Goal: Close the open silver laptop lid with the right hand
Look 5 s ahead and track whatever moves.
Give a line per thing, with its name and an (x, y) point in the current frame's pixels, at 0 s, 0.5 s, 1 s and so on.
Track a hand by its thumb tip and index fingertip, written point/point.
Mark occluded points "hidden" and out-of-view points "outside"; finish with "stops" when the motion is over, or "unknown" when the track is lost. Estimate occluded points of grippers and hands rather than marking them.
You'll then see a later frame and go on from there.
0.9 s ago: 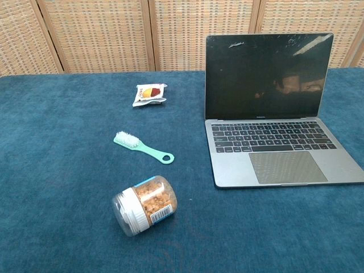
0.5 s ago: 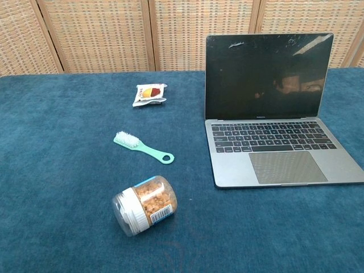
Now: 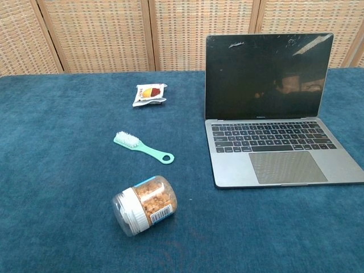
right robot hand: outside outside outside (363, 17)/(334, 6) (351, 9)/(313, 9) (331, 8)/(297, 12) (310, 11)/(283, 15) (295, 17)/(272, 22) (288, 23)/(268, 31) (288, 22)/(272, 36) (296, 17)/(282, 36)

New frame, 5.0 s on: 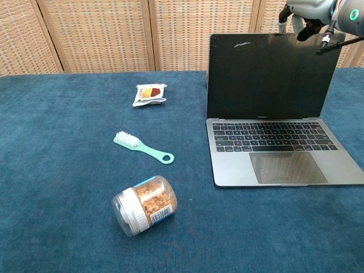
silver laptop: (279, 111) (280, 111) (281, 113) (281, 115) (283, 120) (284, 130) (285, 142) (284, 152) (282, 152) stops
right robot hand: (296, 17)/(282, 36) (307, 22)/(291, 41) (307, 26)/(291, 45) (315, 26)/(297, 47) (330, 36)/(310, 57) (346, 59)/(324, 78) (355, 85)/(332, 104) (363, 114)/(341, 133) (363, 134)/(341, 150) (359, 132)/(338, 143) (363, 67)/(350, 64)

